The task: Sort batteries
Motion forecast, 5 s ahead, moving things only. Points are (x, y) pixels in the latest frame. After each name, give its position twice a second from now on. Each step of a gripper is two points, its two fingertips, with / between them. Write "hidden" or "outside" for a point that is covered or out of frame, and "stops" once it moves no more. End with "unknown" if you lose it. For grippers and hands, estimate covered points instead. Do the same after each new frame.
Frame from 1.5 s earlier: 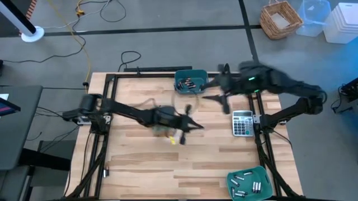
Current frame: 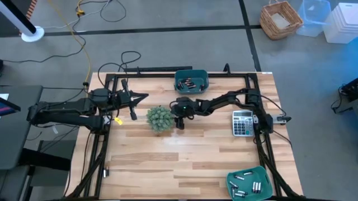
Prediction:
silver battery: hidden hidden hidden hidden (189, 102) (202, 118) (225, 143) (248, 169) (255, 182) (247, 182) (245, 186)
robot's left gripper: (149, 95)/(149, 95) (149, 95)/(149, 95) (149, 95)/(149, 95) (149, 95)/(149, 95) (149, 96)/(149, 96) (150, 96)/(150, 96) (157, 99)/(157, 99) (160, 103)/(160, 103) (160, 108)/(160, 108) stops
robot's right gripper: (169, 119)/(169, 112) (170, 118)/(170, 114) (170, 117)/(170, 116) (174, 114)/(174, 113) (183, 105)/(183, 103) (198, 111)/(198, 110) (225, 138)/(223, 136) (249, 169)/(247, 168) (260, 183)/(257, 182) (252, 185)/(247, 183) (245, 182)/(236, 175)

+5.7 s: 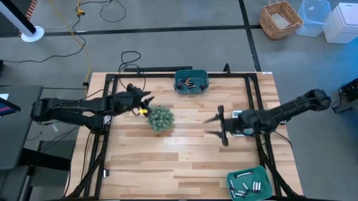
robot's left gripper: (152, 92)/(155, 96) (148, 82)/(150, 87) (140, 90)/(142, 95) (128, 107)/(129, 113) (115, 135)/(117, 143) (114, 154)/(117, 162) (110, 167)/(114, 176) (107, 167)/(109, 176) (105, 167)/(108, 178) (105, 164)/(107, 175) (108, 163)/(108, 169)
robot's right gripper: (205, 133)/(203, 123) (199, 101)/(202, 93) (188, 97)/(190, 88) (178, 92)/(179, 83) (178, 89)/(179, 81) (175, 101)/(175, 92) (174, 106)/(174, 97) (174, 112)/(174, 103) stops

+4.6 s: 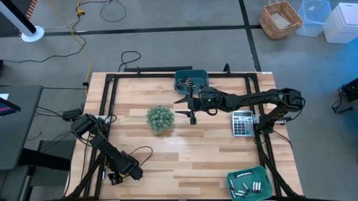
robot's left gripper: (105, 164)/(107, 174) (108, 163)/(108, 168) (109, 165)/(109, 166) (120, 161)/(120, 163) (132, 155)/(132, 156) (143, 142)/(143, 143) (157, 129)/(157, 131) (176, 115)/(176, 117) (186, 90)/(186, 92) (189, 74)/(190, 76) (188, 71)/(190, 76)
robot's right gripper: (175, 112)/(174, 103) (175, 112)/(174, 103) (175, 112)/(174, 104) (175, 112)/(175, 103) (177, 110)/(177, 101) (184, 105)/(183, 96) (196, 94)/(196, 84) (202, 93)/(203, 83) (212, 93)/(213, 82) stops

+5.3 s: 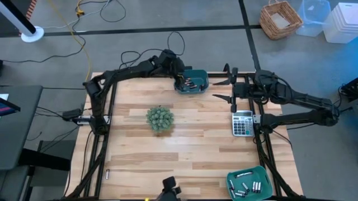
robot's left gripper: (185, 71)/(187, 77) (166, 87)/(167, 91) (136, 121)/(137, 124) (127, 137)/(128, 141) (121, 161)/(126, 166) (108, 175)/(115, 178) (103, 176)/(110, 179) (105, 174)/(112, 177) (103, 174)/(110, 177) (110, 167)/(115, 172) (111, 159)/(113, 166)
robot's right gripper: (212, 95)/(213, 85) (205, 97)/(206, 86) (191, 103)/(190, 93) (177, 105)/(176, 96) (171, 105)/(170, 96) (170, 108)/(169, 98) (170, 113)/(168, 103) stops

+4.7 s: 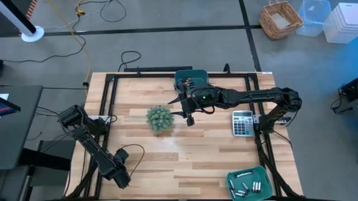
robot's left gripper: (108, 162)/(112, 167) (114, 161)/(117, 167) (124, 161)/(127, 168) (130, 152)/(130, 159) (129, 156)/(127, 163) (128, 154)/(126, 161) (124, 154)/(123, 161) (119, 155)/(117, 162) (121, 158)/(121, 160) (127, 157)/(126, 159) (156, 157)/(156, 158)
robot's right gripper: (170, 114)/(168, 104) (170, 114)/(168, 104) (170, 115)/(168, 105) (171, 115)/(169, 106) (171, 115)/(169, 106) (171, 115)/(169, 106) (171, 115)/(169, 106) (171, 114)/(169, 105) (171, 114)/(169, 105) (171, 112)/(169, 103) (185, 106)/(183, 95)

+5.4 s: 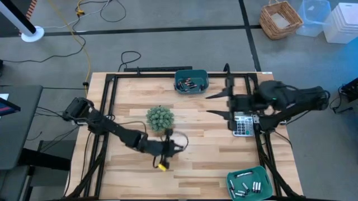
silver battery: (182, 149) (213, 155) (230, 168) (237, 176) (237, 181) (239, 183) (237, 184) stops
robot's left gripper: (183, 148)/(183, 150) (214, 154)/(214, 155) (238, 167)/(237, 168) (235, 176)/(234, 178) (234, 178)/(232, 181) (237, 171)/(233, 178) (228, 150)/(228, 151) (191, 112)/(191, 113) (167, 82)/(168, 82) (158, 69)/(160, 72) (150, 64)/(153, 67)
robot's right gripper: (206, 111)/(205, 98) (229, 116)/(227, 102) (238, 117)/(236, 103) (237, 117)/(235, 103) (237, 116)/(234, 102) (235, 118)/(233, 104) (228, 115)/(226, 101) (202, 111)/(200, 99) (188, 86)/(187, 77) (179, 76)/(179, 68) (167, 79)/(166, 72)

